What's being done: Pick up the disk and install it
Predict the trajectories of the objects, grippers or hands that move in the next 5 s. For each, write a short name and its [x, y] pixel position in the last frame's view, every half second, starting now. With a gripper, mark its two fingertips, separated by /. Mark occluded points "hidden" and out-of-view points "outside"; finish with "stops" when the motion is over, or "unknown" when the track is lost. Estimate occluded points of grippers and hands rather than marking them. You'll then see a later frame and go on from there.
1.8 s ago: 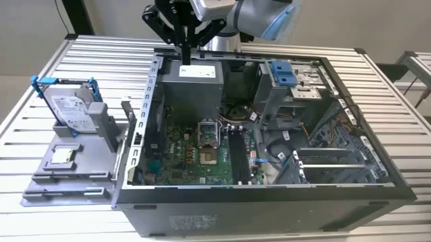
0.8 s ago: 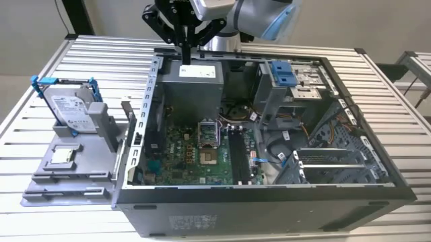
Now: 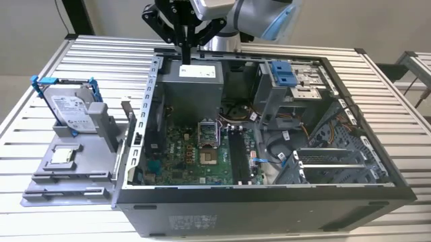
gripper: [188, 64]/[188, 64] [186, 64]/[186, 64] [180, 63]/[180, 63] [173, 63]/[173, 63] [168, 63]/[168, 63] [161, 63]/[161, 63] [154, 63]/[154, 63] [147, 63]/[147, 63] [140, 63]/[140, 63] [133, 62]/[133, 62] [125, 62]/[125, 62]

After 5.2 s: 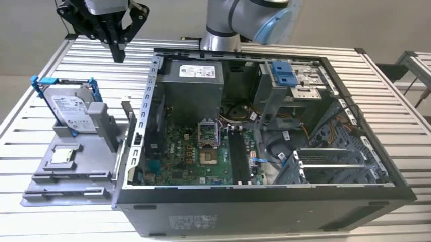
gripper: [122, 62]/[122, 62] [115, 62]/[115, 62] [108, 62]/[108, 62] [103, 60]/[103, 60] [94, 59]/[94, 59] [83, 59]/[83, 59] [74, 58]/[74, 58] [65, 57]/[65, 57] [56, 56]/[56, 56] [50, 56]/[50, 56] [42, 56]/[42, 56]

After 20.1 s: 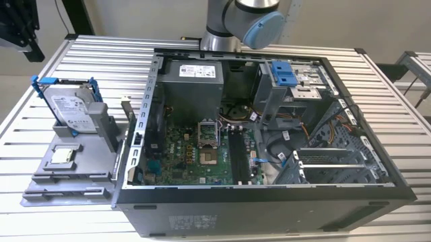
gripper: [38, 64]/[38, 64] [39, 65]/[39, 65] [39, 66]/[39, 66] [44, 46]/[25, 75] [44, 46]/[25, 75] [44, 46]/[25, 75] [44, 47]/[25, 76] [46, 50]/[28, 79] [49, 55]/[31, 84] [50, 58]/[33, 88] [52, 62]/[35, 91]

